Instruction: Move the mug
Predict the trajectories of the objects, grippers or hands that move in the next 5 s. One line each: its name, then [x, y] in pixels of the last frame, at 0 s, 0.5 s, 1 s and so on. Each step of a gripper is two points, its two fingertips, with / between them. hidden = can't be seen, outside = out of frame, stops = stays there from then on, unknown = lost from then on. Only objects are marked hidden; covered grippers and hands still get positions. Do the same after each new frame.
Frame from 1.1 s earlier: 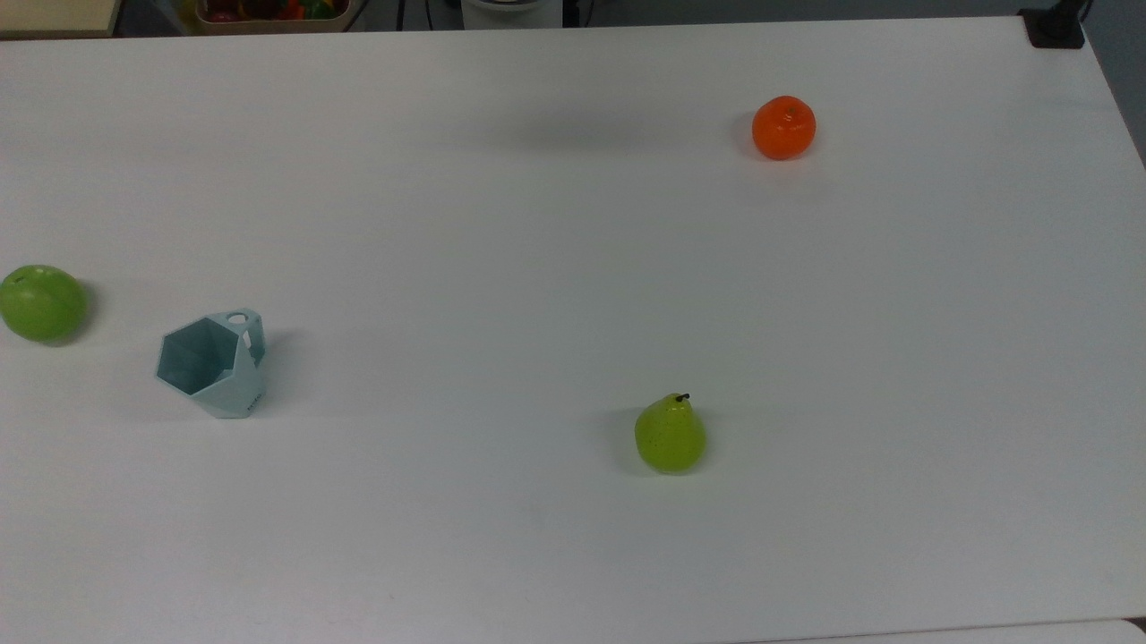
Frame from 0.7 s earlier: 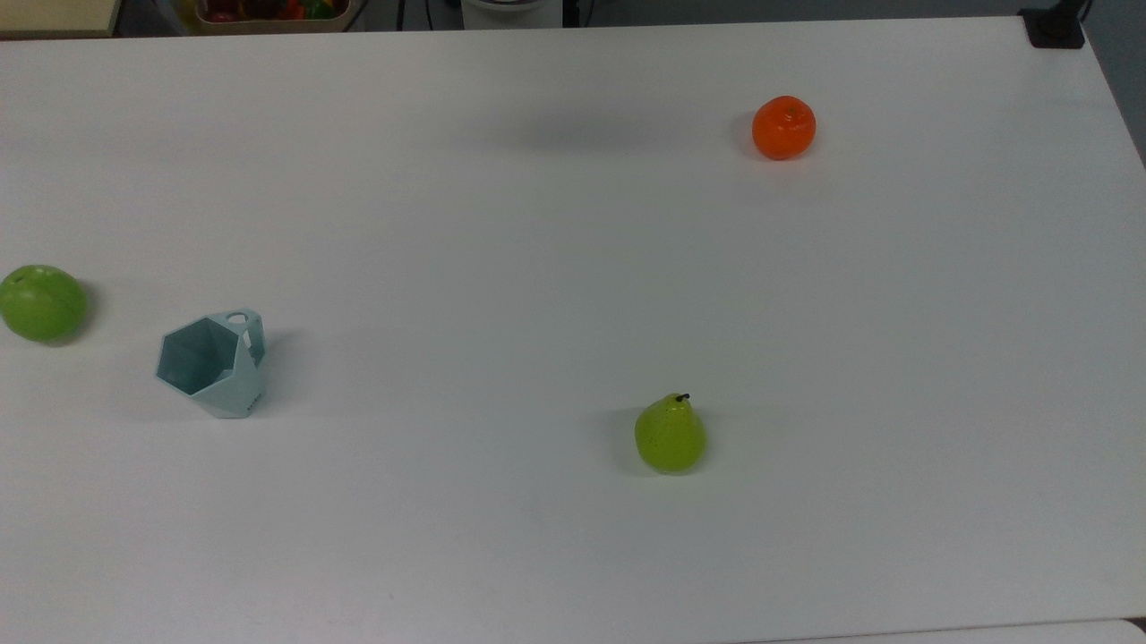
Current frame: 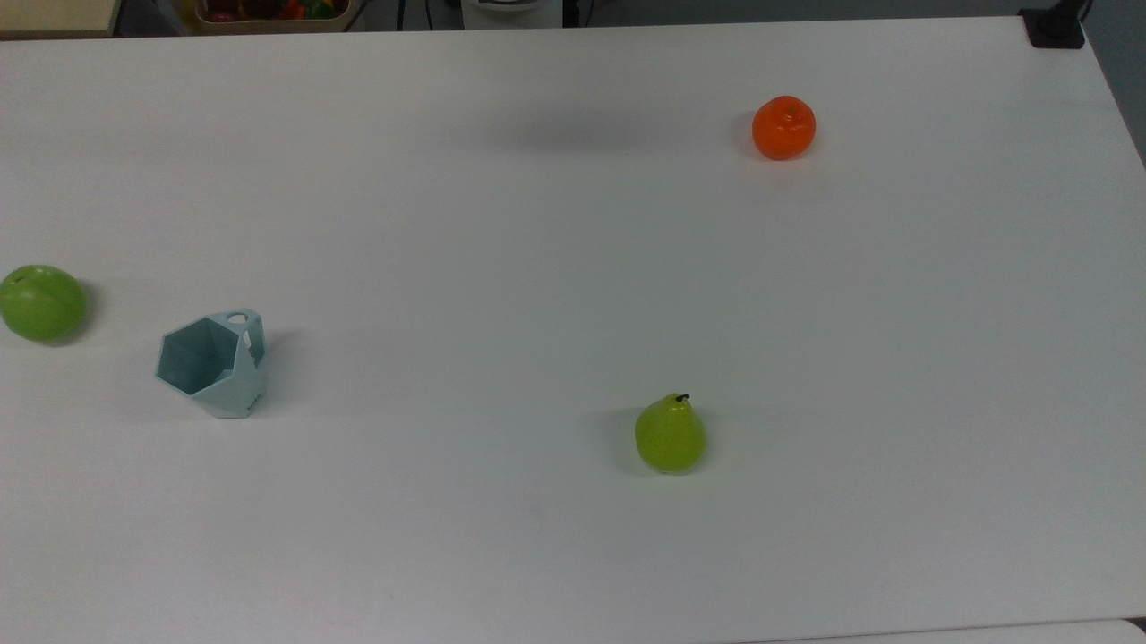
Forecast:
light blue hexagonal mug: [213, 365] [213, 365] [213, 365] [213, 365] [213, 365] [213, 365] [213, 365] [212, 366] [210, 370] [199, 368] [183, 336]
gripper: outside outside [312, 79]/[407, 96] [251, 186]/[330, 217] [225, 247]/[296, 283] [226, 293]/[294, 329] [219, 317]/[285, 351] [236, 336]/[272, 354] [246, 344]/[263, 352] [239, 345]/[256, 354] [214, 320]/[233, 329]

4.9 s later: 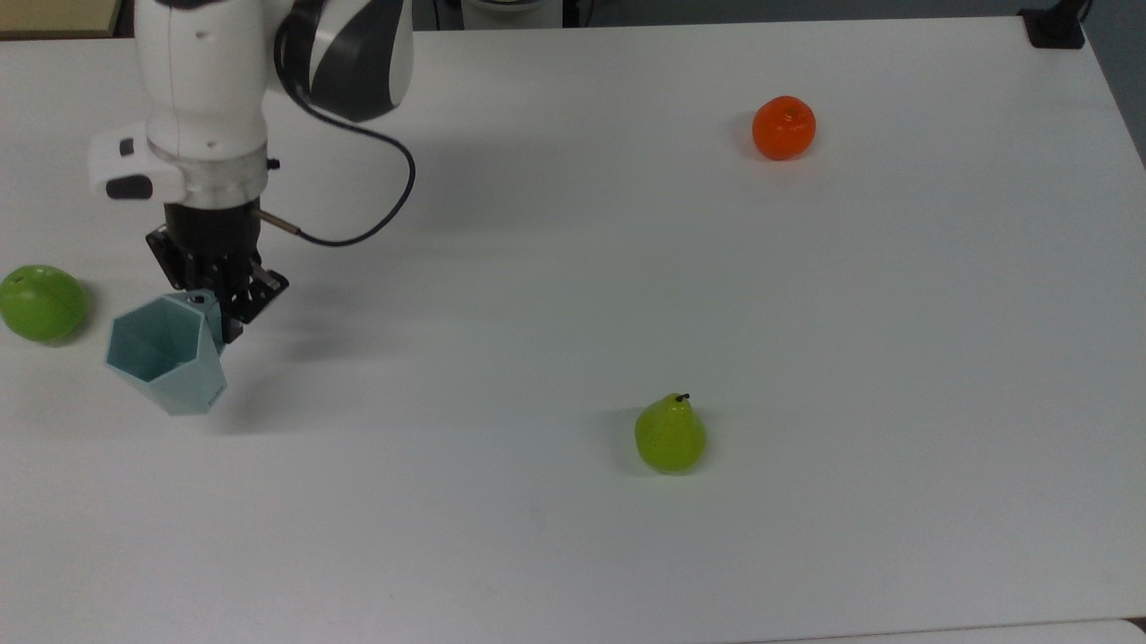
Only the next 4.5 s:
light blue hexagonal mug: [170, 352] [245, 251] [386, 148] [442, 147] [444, 177] [442, 186] stops
gripper: [214, 330]/[232, 339] [282, 222]/[303, 229] [393, 112]/[414, 113] [433, 121]/[452, 120] [436, 155]/[453, 154] [434, 162]/[453, 161] [415, 155]/[476, 151] [406, 110]/[485, 104] [409, 13]/[506, 10] [392, 14]/[492, 17]

